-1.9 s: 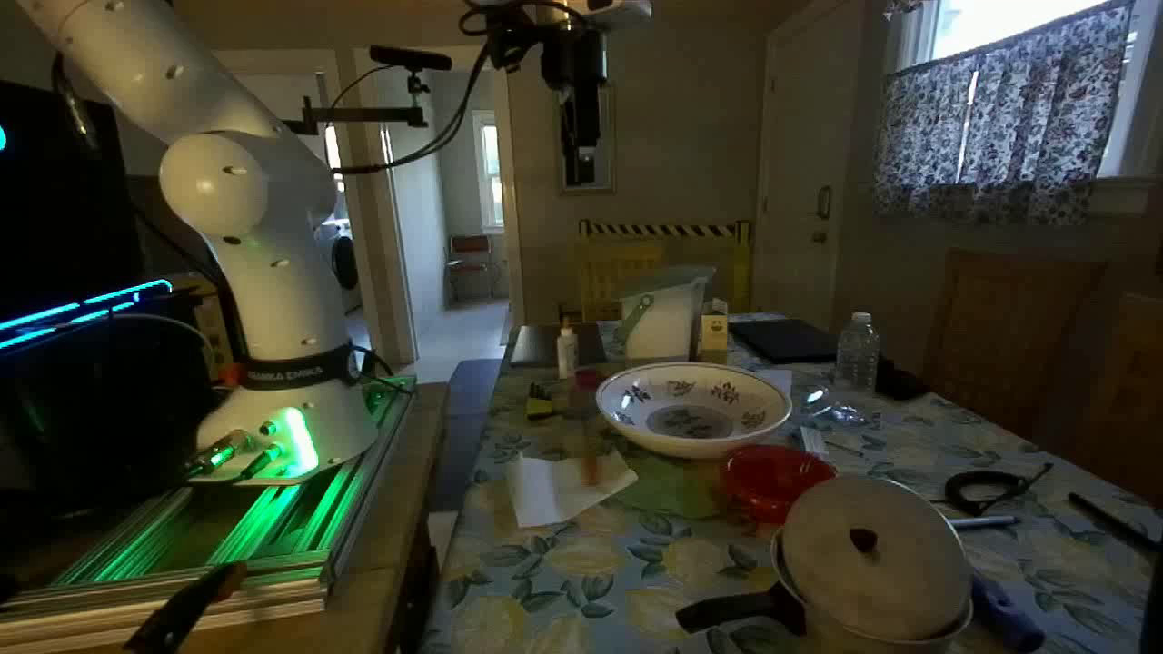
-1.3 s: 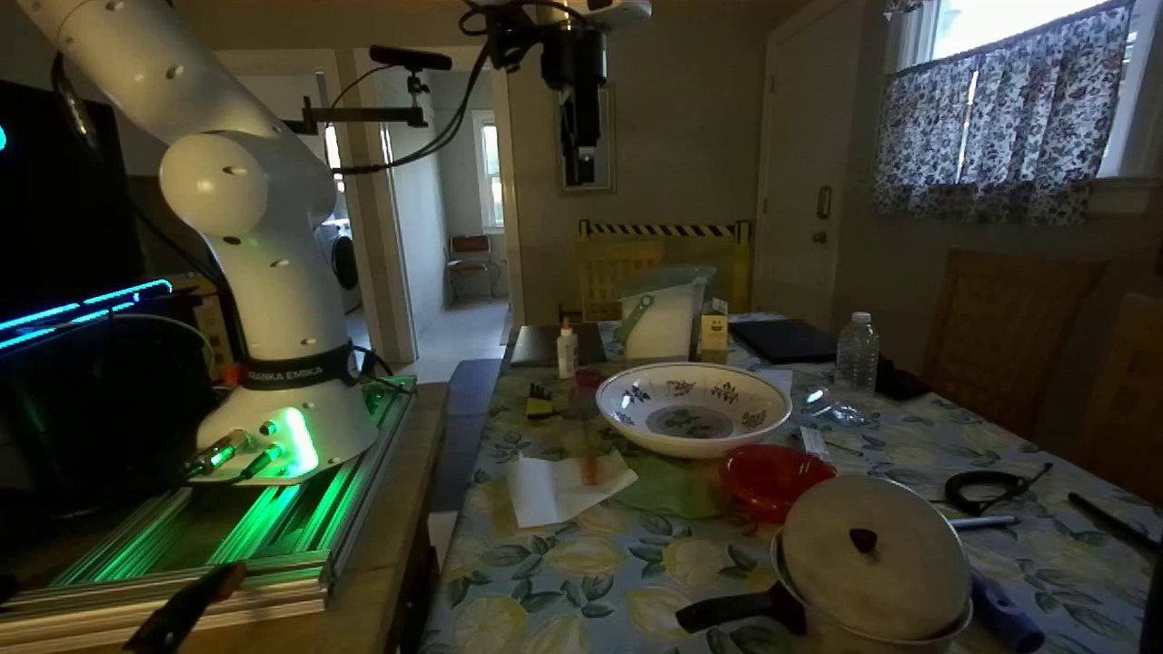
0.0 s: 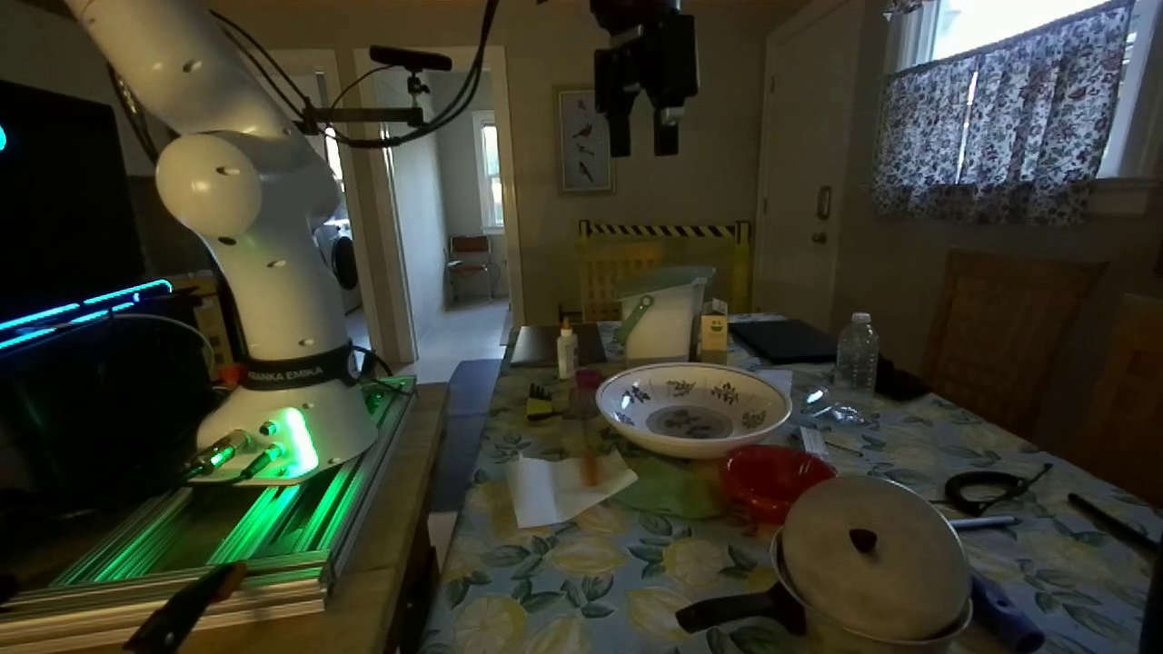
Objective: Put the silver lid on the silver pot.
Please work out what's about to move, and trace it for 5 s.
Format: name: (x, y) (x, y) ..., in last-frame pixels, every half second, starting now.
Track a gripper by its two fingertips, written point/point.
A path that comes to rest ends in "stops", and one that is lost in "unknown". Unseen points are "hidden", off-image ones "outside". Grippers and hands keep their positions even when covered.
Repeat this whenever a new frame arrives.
gripper: (667, 154)/(625, 157) (778, 191)/(720, 195) (789, 188)/(729, 193) (840, 226)/(775, 228) (852, 359)/(783, 328) (879, 471)/(793, 415) (884, 461)/(797, 408) (878, 464)/(792, 410) (903, 521)/(806, 459) (917, 547)/(822, 487) (909, 543)/(818, 484)

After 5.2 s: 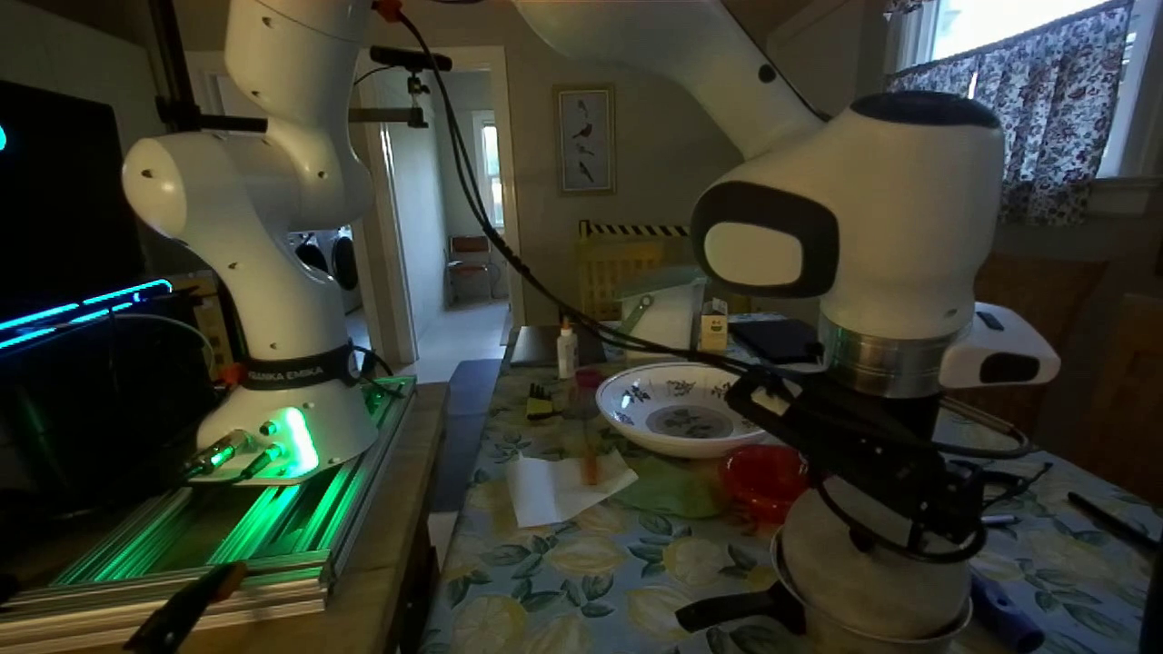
silver lid with black knob: (876, 558) (876, 558) (876, 558) (876, 558) (878, 560) (879, 561) (879, 561) (882, 562) (890, 557) (899, 532) (877, 511)
gripper: (911, 550)/(818, 489) (898, 563)/(809, 500) (902, 572)/(818, 511) (899, 573)/(838, 530) (882, 552)/(861, 538) (890, 559)/(855, 535) (896, 565)/(851, 533) (899, 573)/(849, 538) (885, 559)/(860, 542) (911, 515)/(884, 501) (867, 477)/(839, 466)

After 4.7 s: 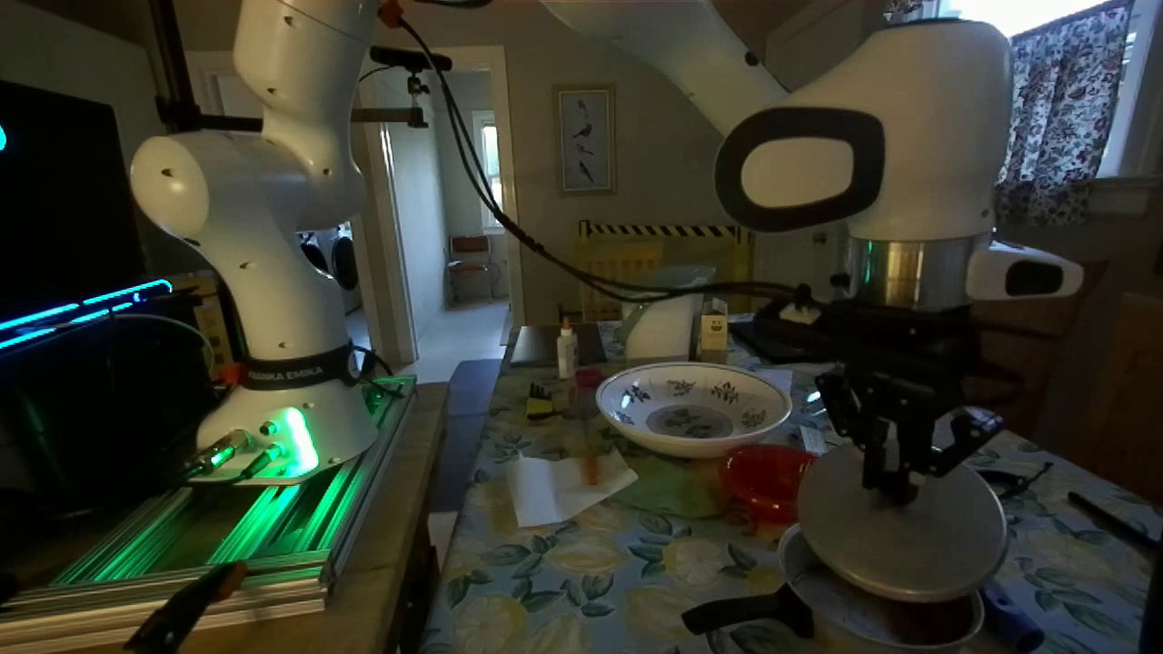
silver lid with black knob: (901, 521) (865, 507) (859, 525) (878, 553) (885, 560) (880, 561) (876, 567) (877, 572) stops
gripper: (904, 504)/(876, 490) (857, 467)/(829, 458) (870, 492)/(840, 485) (897, 524)/(866, 517) (892, 530)/(863, 522) (889, 530)/(861, 523) (884, 539)/(855, 531) (887, 545)/(858, 537) (908, 543)/(845, 526) (908, 449)/(812, 429) (923, 309)/(840, 305)

